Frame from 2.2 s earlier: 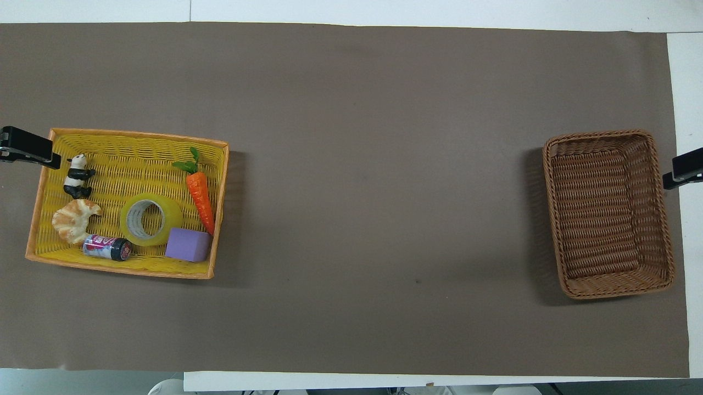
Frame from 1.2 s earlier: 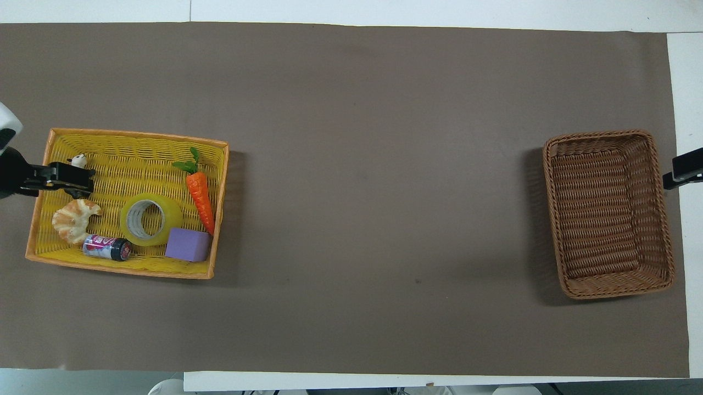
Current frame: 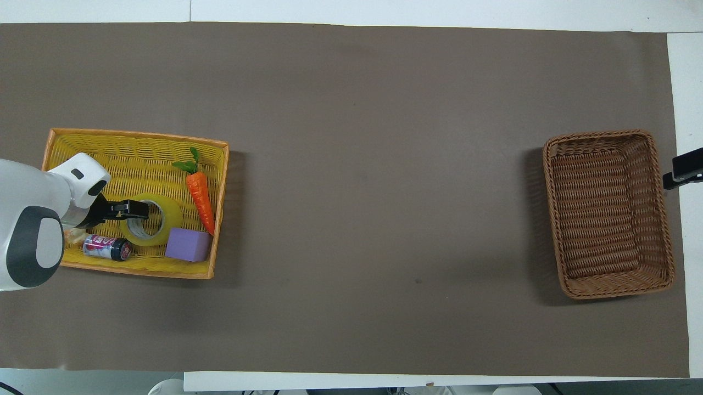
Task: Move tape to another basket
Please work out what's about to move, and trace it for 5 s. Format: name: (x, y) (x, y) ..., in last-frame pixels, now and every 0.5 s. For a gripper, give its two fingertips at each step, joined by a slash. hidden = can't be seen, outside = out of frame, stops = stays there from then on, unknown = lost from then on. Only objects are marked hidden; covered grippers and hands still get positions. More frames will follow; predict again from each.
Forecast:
yellow tape roll: (151, 219) (151, 219) (151, 219) (151, 219) (151, 219) (143, 214) (145, 191) (193, 163) (247, 164) (260, 172) (267, 166)
robot's left gripper: (142, 213)/(102, 217) (141, 218)/(103, 223) (140, 219)/(106, 223) (144, 222)/(110, 226) (148, 225)/(118, 228) (136, 223)/(127, 224) (116, 196)/(106, 197) (191, 170)/(181, 174) (244, 183)/(234, 187) (244, 182)/(233, 185) (253, 174)/(242, 178)
robot's right gripper: outside/(669, 182) outside/(669, 182) outside/(669, 182) outside/(669, 182) outside/(669, 182) outside/(669, 182) outside/(669, 182) outside/(669, 182) outside/(668, 183) (618, 172)/(586, 175) (457, 150)/(437, 146)

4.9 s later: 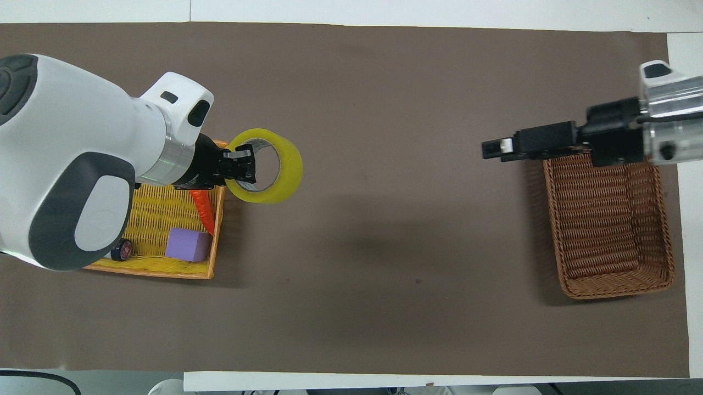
yellow tape roll: (265, 166) (274, 166) (277, 168) (277, 168) (277, 168) (279, 169) (280, 170) (288, 167) (321, 155) (468, 149) (609, 193)
robot's left gripper: (249, 176)/(238, 180) (262, 178)/(251, 182) (262, 178)/(251, 182) (262, 178)/(251, 182) (262, 178)/(251, 182) (266, 180)/(255, 184) (266, 180)/(255, 184) (276, 176)/(247, 188) (211, 145)/(159, 168) (80, 138)/(27, 155) (33, 154)/outside
robot's right gripper: (497, 154)/(479, 152) (374, 155)/(347, 152) (339, 167)/(311, 161) (323, 172)/(296, 164) (317, 177)/(289, 171) (314, 178)/(288, 172) (307, 177)/(291, 173) (309, 176)/(292, 172) (345, 161)/(331, 157) (489, 154)/(483, 149) (632, 198)/(630, 195)

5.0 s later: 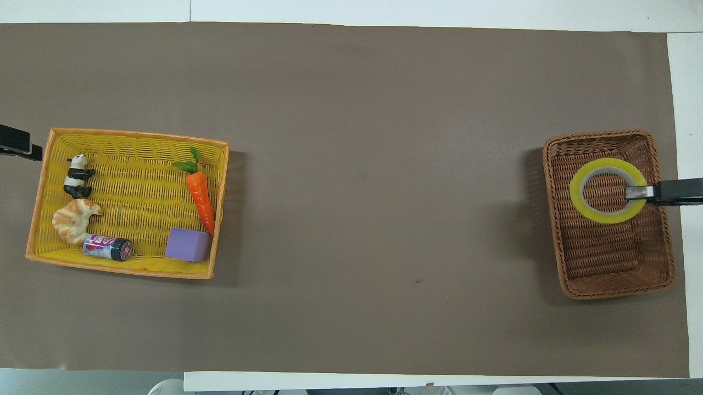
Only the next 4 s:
yellow tape roll: (609, 191) (609, 212) (600, 221) stops
robot's left gripper: (35, 154)/outside (31, 154)/outside (27, 156)/outside (35, 167)/outside (45, 166)/outside stops
robot's right gripper: (625, 194)/(623, 191) (632, 215)/(628, 216) (620, 217)/(615, 219) (621, 219)/(614, 221) (653, 205)/(636, 212) (700, 169)/(666, 181) outside/(657, 185) outside/(674, 183) outside/(663, 174)

